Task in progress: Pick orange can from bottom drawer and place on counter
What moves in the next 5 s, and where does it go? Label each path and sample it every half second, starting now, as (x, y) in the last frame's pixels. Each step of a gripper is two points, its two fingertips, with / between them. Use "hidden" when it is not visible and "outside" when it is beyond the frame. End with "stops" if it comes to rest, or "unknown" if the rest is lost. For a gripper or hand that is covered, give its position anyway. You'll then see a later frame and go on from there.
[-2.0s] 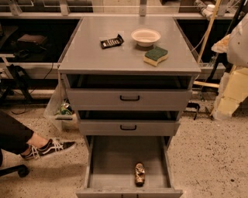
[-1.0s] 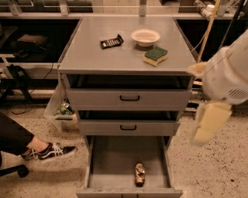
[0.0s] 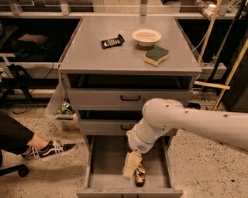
robot gripper: (126, 178)/(127, 133) (125, 181)/(126, 138) (134, 175)/(141, 137) (147, 167)/(160, 133) (155, 162)/(173, 130) (152, 148)/(173, 128) (151, 137)/(170, 131) (146, 138)/(163, 134) (133, 145)/(147, 145) (134, 147)/(148, 146) (137, 152)/(150, 151)

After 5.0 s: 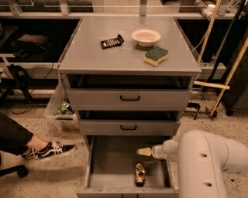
robot gripper: (137, 152)/(150, 151) (138, 154)/(151, 153) (140, 161)/(153, 159) (139, 163)/(152, 160) (138, 167)/(152, 163) (137, 170)/(150, 166) (135, 174)/(149, 169) (130, 174)/(144, 169) (129, 172)/(143, 168) (128, 170)/(144, 167) (129, 169)/(143, 168)

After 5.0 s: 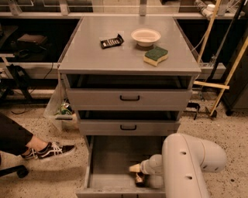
orange can: (140, 174) (140, 174) (143, 171) (159, 152) (172, 145) (179, 146) (179, 145) (182, 149) (183, 148) (181, 138) (176, 109)
robot gripper: (129, 169)/(143, 168) (132, 169)/(142, 170) (136, 166)/(145, 167) (151, 147)/(159, 148) (162, 141)/(171, 141) (168, 141)/(178, 140) (168, 141)/(178, 140) (169, 144)/(180, 142) (168, 143)/(180, 141) (165, 132)/(179, 130) (159, 104)/(175, 99)

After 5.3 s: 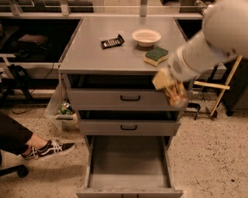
orange can: (173, 89) (166, 61) (164, 51) (162, 34) (156, 20) (153, 21) (138, 38) (126, 54) (126, 55) stops
robot gripper: (155, 85)/(172, 79) (145, 57)/(164, 50) (145, 46)/(162, 41) (145, 28)/(162, 24) (140, 14)/(158, 11) (138, 14)/(156, 12) (125, 32)/(141, 30) (113, 50)/(129, 47) (113, 52)/(129, 48) (112, 52)/(129, 48) (109, 53)/(131, 48)

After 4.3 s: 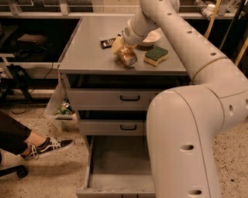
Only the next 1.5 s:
orange can: (126, 55) (125, 56) (131, 54) (132, 54)
robot gripper: (113, 52)/(129, 48) (110, 53)/(131, 48) (101, 51)/(139, 47) (107, 39)/(146, 35)

